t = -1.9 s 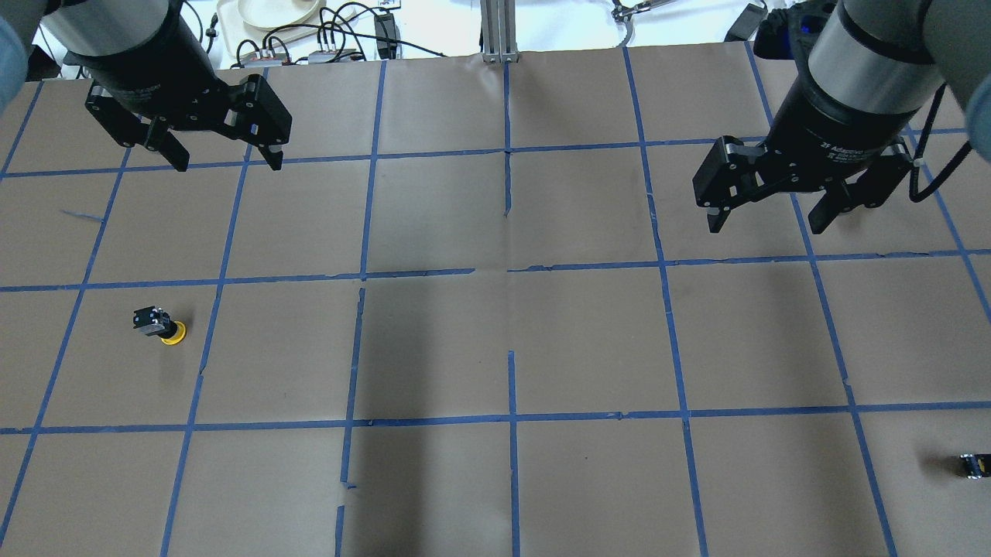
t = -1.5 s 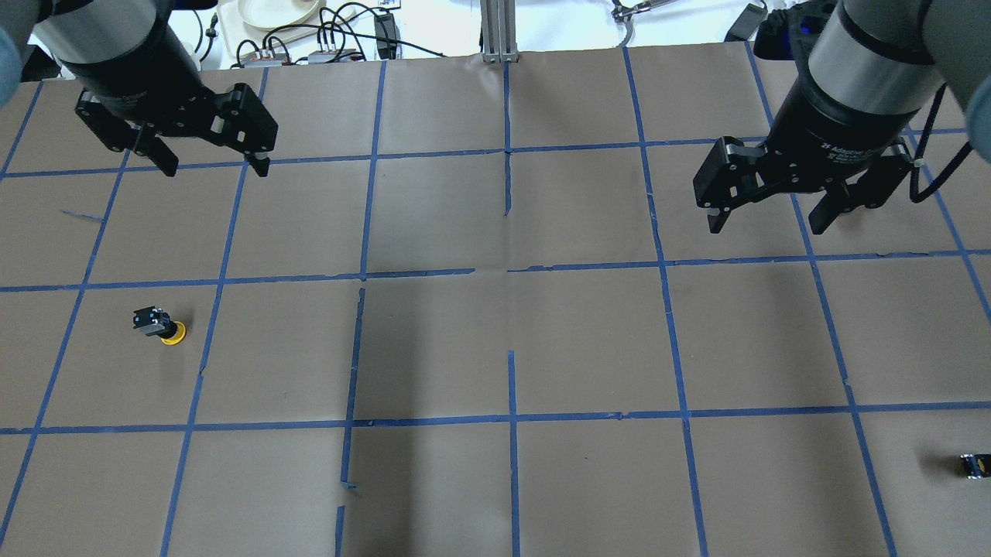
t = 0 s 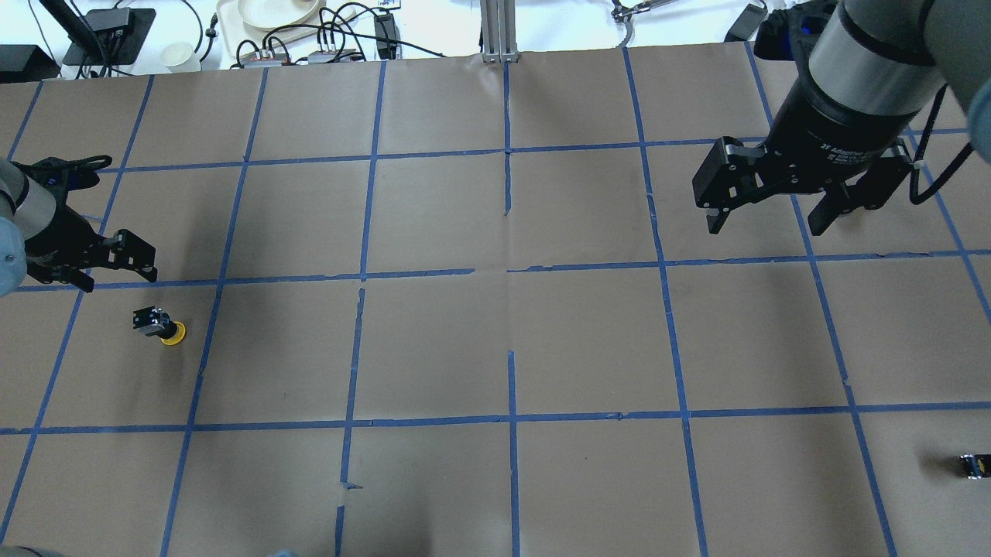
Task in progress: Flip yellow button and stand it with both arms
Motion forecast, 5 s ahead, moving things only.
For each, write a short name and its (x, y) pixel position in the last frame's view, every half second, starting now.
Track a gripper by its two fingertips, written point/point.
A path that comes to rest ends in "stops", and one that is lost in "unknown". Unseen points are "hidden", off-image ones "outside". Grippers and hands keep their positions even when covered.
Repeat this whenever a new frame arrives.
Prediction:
yellow push button: (159, 325) (159, 325) (159, 325) (164, 323) (168, 317) (174, 298) (286, 243) (397, 185) (473, 118) (490, 99) (501, 89)
robot's left gripper: (107, 295)/(163, 285) (124, 312)/(179, 303) (129, 318)/(181, 310) (136, 318)/(176, 311) (152, 313)/(175, 308) (158, 280)/(180, 275) (270, 232)/(287, 224) (381, 186)/(394, 171) (462, 114)/(468, 90) (493, 94)/(495, 67) (494, 85)/(495, 56)
robot's right gripper: (717, 227)/(811, 228) (718, 228)/(812, 228) (718, 228)/(813, 228) (718, 228)/(812, 228) (717, 229)/(812, 230) (709, 227)/(803, 236) (655, 204)/(740, 242) (624, 152)/(686, 221) (594, 106)/(634, 195) (571, 48)/(599, 148) (562, 42)/(584, 137)

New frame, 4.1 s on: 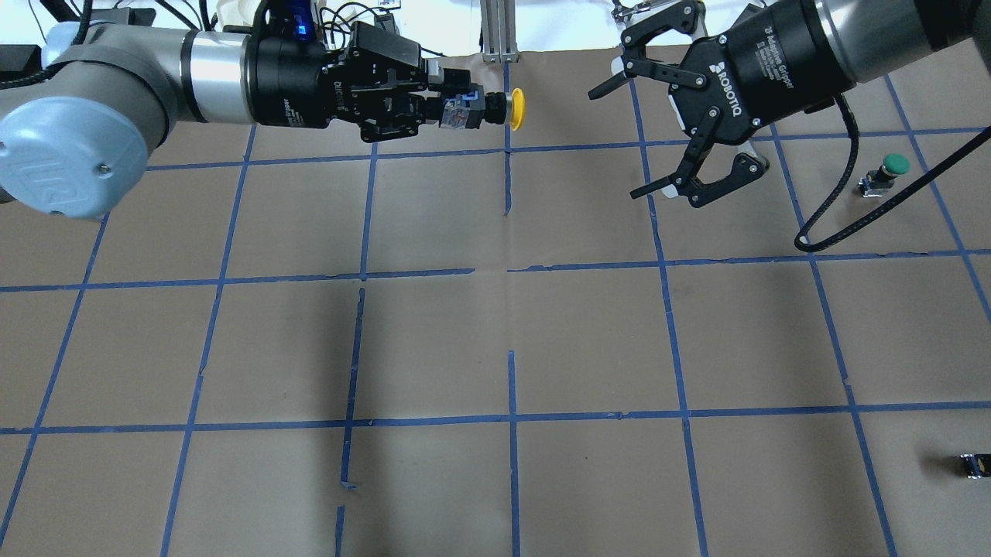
yellow push button: (482, 108) (492, 98) (502, 88) (511, 79) (511, 78) (511, 76) (511, 72) (512, 68) (543, 80) (623, 134) (704, 188)
robot's left gripper: (470, 107)/(474, 82) (493, 93)/(495, 65) (495, 84)/(496, 56) (497, 83)/(498, 55) (497, 82)/(498, 53) (497, 80)/(498, 51) (496, 77)/(497, 48) (485, 89)/(487, 33) (464, 112)/(473, 46) (410, 136)/(445, 85) (309, 136)/(367, 108)
robot's right gripper: (589, 100)/(627, 191) (571, 42)/(597, 143) (560, 43)/(581, 138) (543, 36)/(563, 133) (537, 33)/(554, 127) (533, 44)/(546, 118) (528, 58)/(536, 102) (529, 57)/(536, 101) (561, 60)/(569, 102) (649, 103)/(664, 137) (722, 161)/(750, 179)

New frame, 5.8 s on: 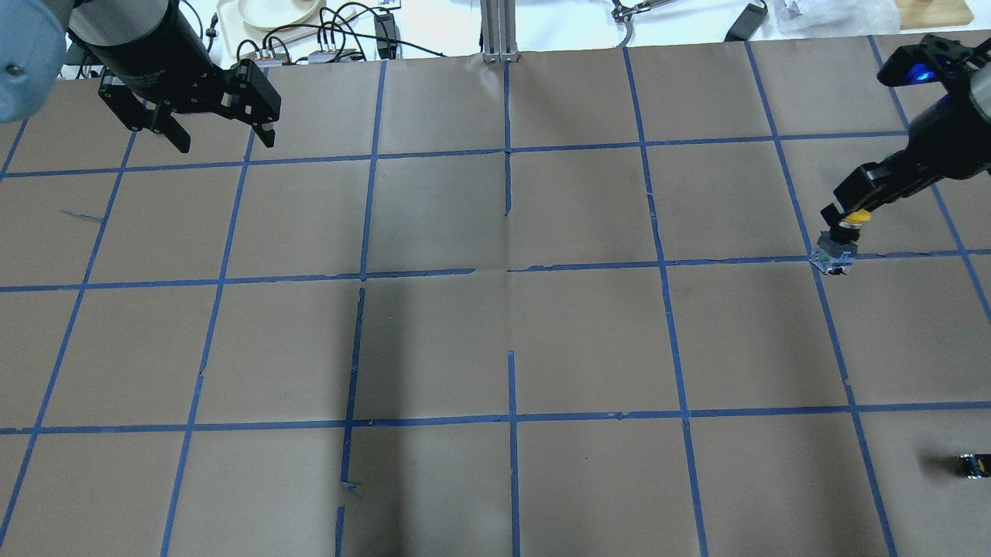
yellow push button: (839, 244) (914, 263) (945, 280) (942, 288) (938, 297) (933, 305) (927, 303) stops
robot's left gripper: (191, 145)/(268, 140) (246, 149)/(324, 147) (218, 145)/(298, 139) (170, 184)/(251, 169) (183, 191)/(261, 173) (187, 196)/(265, 178) (186, 188)/(265, 170) (201, 211)/(278, 193) (199, 213)/(276, 196) (206, 223)/(283, 207) (192, 216)/(273, 203)
robot's right gripper: (831, 215)/(856, 209) (919, 245)/(936, 228) (953, 271)/(963, 247) (955, 288)/(960, 262) (953, 306)/(955, 280) (944, 301)/(947, 276) (942, 300)/(944, 275) (945, 312)/(950, 268) (987, 302)/outside (986, 270)/outside (893, 221)/(971, 222)

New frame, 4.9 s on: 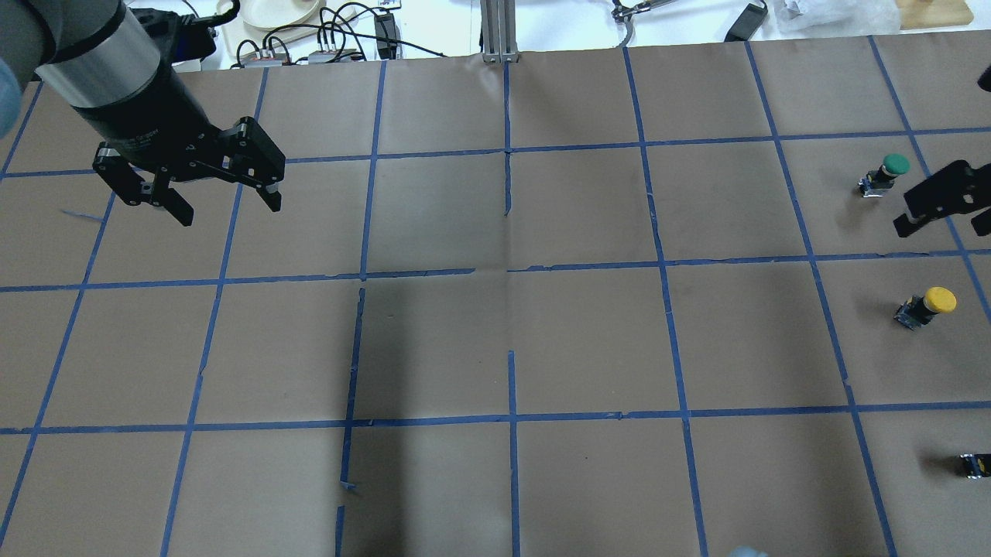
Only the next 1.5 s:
robot's right gripper: (909, 226)/(984, 224) (781, 206)/(869, 219) (734, 220)/(826, 232) (719, 225)/(810, 235)

